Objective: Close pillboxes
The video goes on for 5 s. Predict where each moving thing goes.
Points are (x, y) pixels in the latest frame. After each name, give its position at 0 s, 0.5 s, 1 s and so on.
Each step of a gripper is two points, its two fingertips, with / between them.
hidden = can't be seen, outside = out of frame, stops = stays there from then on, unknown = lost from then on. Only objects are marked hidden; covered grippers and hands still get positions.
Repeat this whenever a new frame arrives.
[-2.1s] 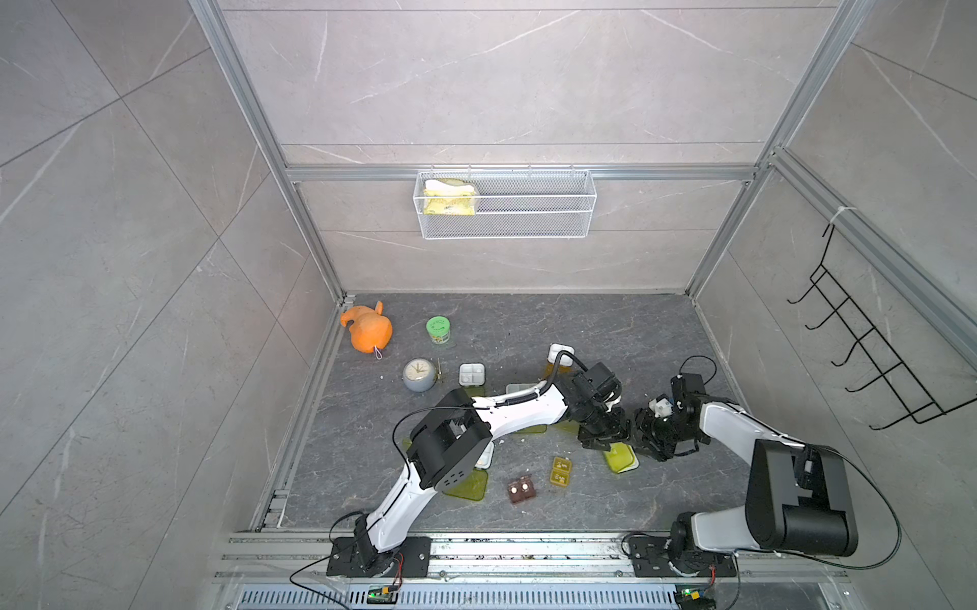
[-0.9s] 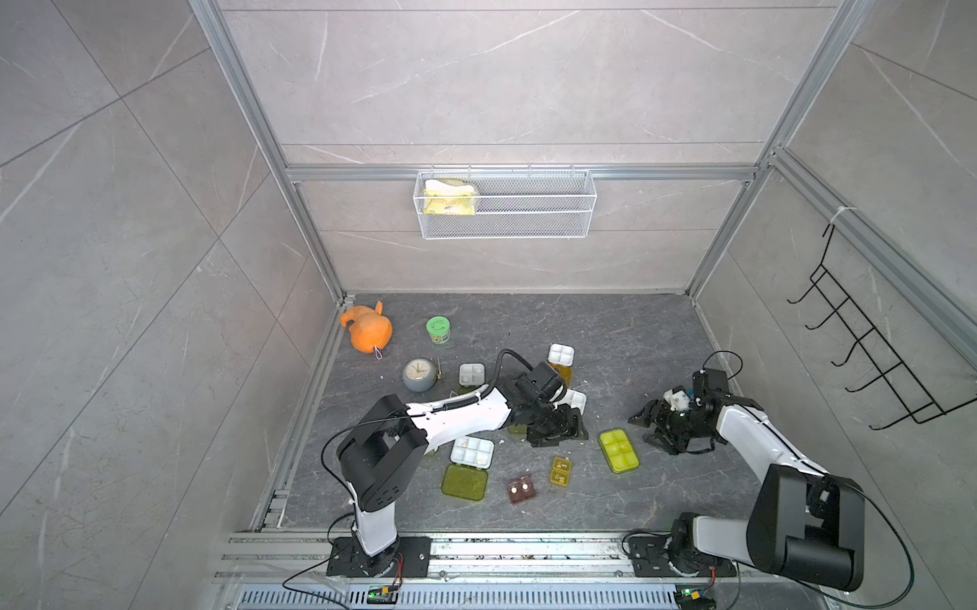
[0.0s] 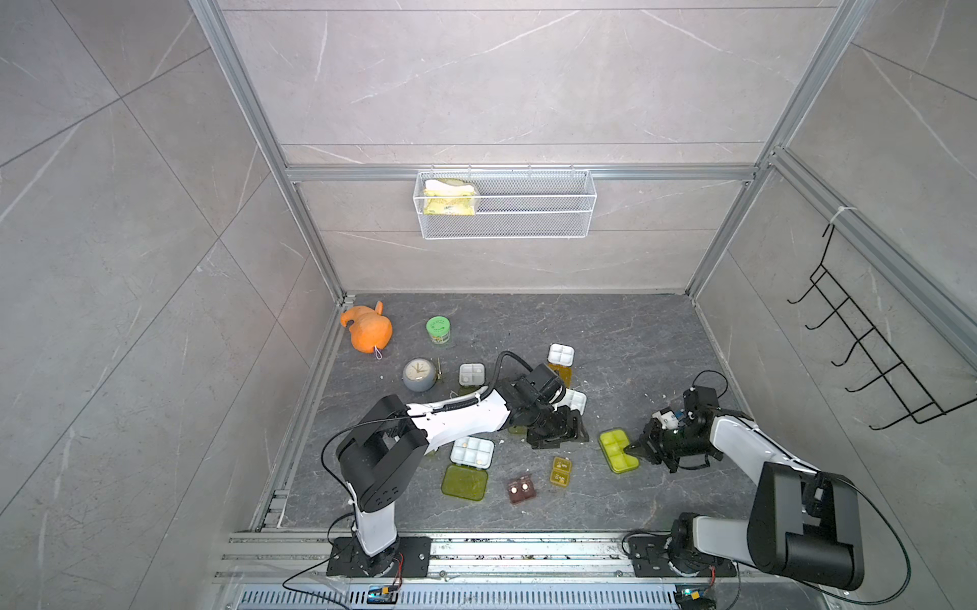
yellow-green six-compartment pillbox: (618, 450) (618, 450) (618, 450) (617, 449) (617, 448) (611, 422) stops
robot's left gripper: (561, 445)/(588, 440) (552, 454)/(579, 448) (585, 413)/(611, 407) (599, 408)/(622, 402) (586, 418)/(609, 411) (557, 409)/(581, 402) (530, 427)/(552, 420) (491, 457)/(507, 451) (499, 472)/(500, 472) (509, 481)/(509, 481) (510, 482)/(510, 481)
robot's right gripper: (625, 450)/(626, 451) (624, 452)/(625, 453) (623, 434)/(636, 451) (622, 467)/(637, 488) (613, 454)/(626, 475) (615, 416)/(628, 434) (583, 392)/(595, 400) (552, 472)/(558, 473) (530, 529)/(531, 528) (529, 522)/(530, 522) (527, 519)/(529, 519)

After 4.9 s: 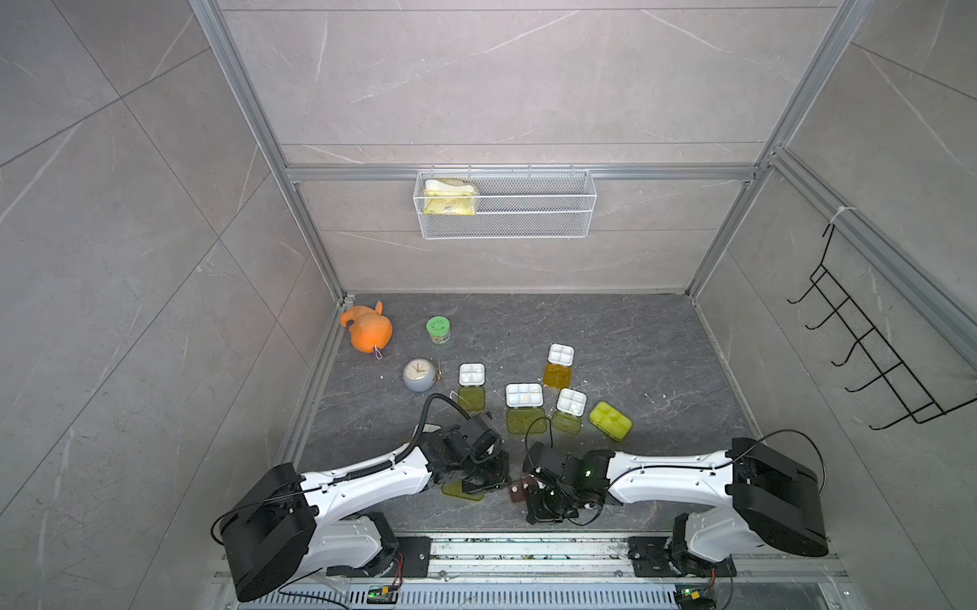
robot's left gripper: (509, 482)/(510, 482) (514, 482)/(514, 482) (520, 485)/(520, 485) (521, 489)/(522, 489) (513, 496)/(514, 496) (523, 491)/(523, 490) (521, 490)/(522, 490) (527, 479)/(528, 479) (529, 483)/(530, 483) stops

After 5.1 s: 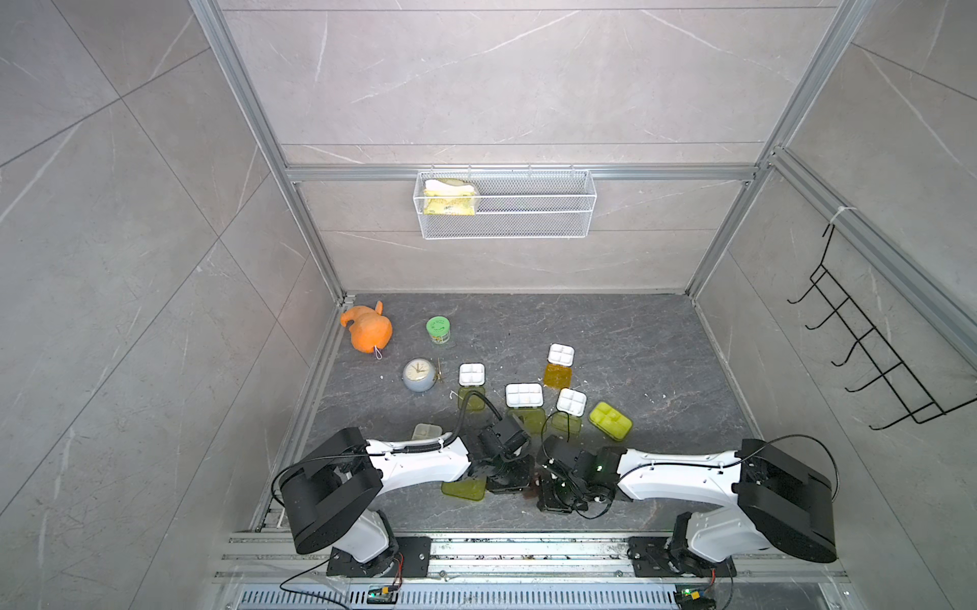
robot's right gripper: (540, 507)/(541, 507) (541, 505)/(542, 505) (543, 503)/(544, 503) (546, 491)/(547, 491) (548, 471)/(549, 471) (544, 458)/(545, 458) (533, 461)/(534, 461) (540, 471)/(541, 471) (544, 473)/(545, 473) stops

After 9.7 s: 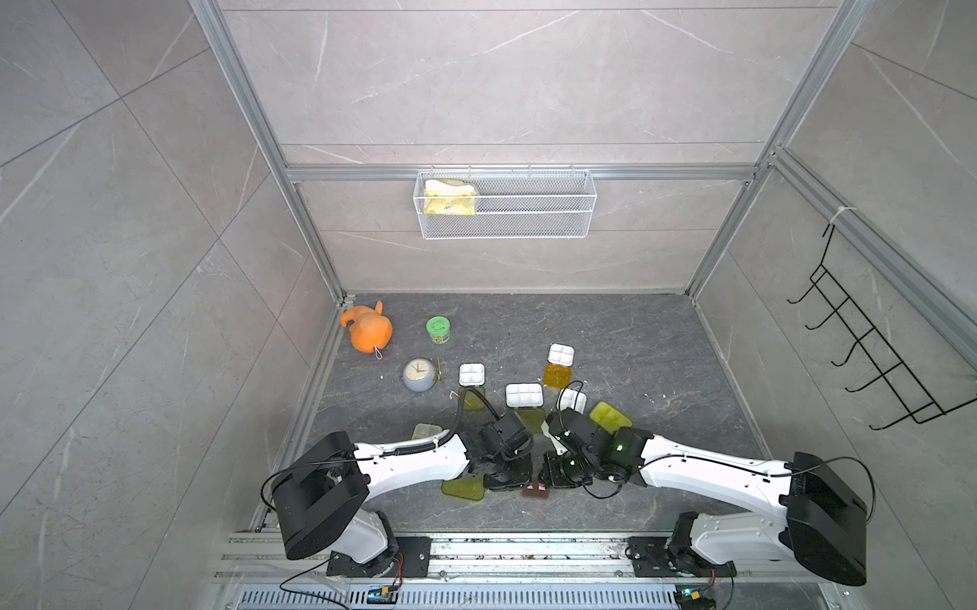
white pillbox with yellow-green lid: (469, 468) (469, 468) (469, 468) (469, 468) (476, 466) (485, 464) stops
robot's left gripper: (524, 483)/(528, 483) (495, 469)/(507, 466) (439, 485)/(460, 469) (439, 473)/(464, 458) (447, 470)/(470, 456) (471, 471)/(494, 459) (467, 453)/(483, 443) (462, 446)/(478, 437) (465, 450)/(475, 446) stops
robot's right gripper: (540, 480)/(541, 480) (529, 466)/(538, 465) (489, 462)/(504, 463) (486, 466)/(502, 467) (488, 465)/(504, 466) (497, 460)/(513, 462) (512, 469)/(527, 472) (509, 472)/(524, 476) (508, 474)/(522, 479) (505, 478)/(518, 484) (498, 473)/(509, 482)

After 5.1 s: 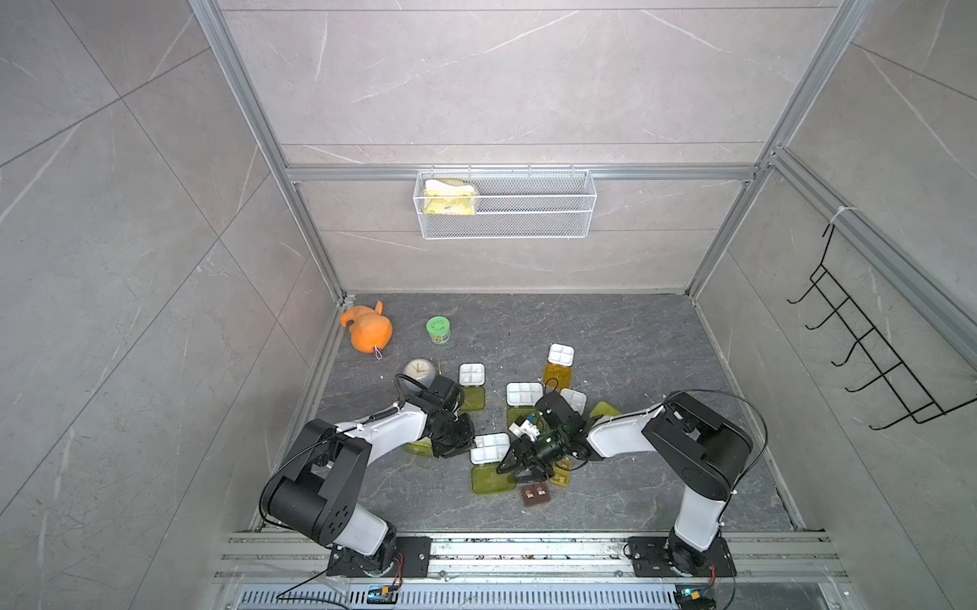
robot's left gripper: (470, 450)/(476, 447) (470, 450)/(476, 447) (471, 450)/(476, 447) (469, 449)/(477, 445) (457, 435)/(475, 427) (457, 438)/(476, 424) (461, 453)/(478, 437) (466, 450)/(483, 434) (472, 448)/(488, 434) (478, 447)/(492, 436) (484, 447)/(497, 438)
robot's right gripper: (497, 472)/(509, 481) (495, 468)/(510, 481) (492, 464)/(507, 477) (486, 454)/(500, 467) (481, 447)/(494, 459) (489, 438)/(507, 441) (499, 455)/(520, 456) (496, 449)/(517, 450) (495, 447)/(513, 449) (501, 454)/(515, 456) (505, 455)/(518, 459)

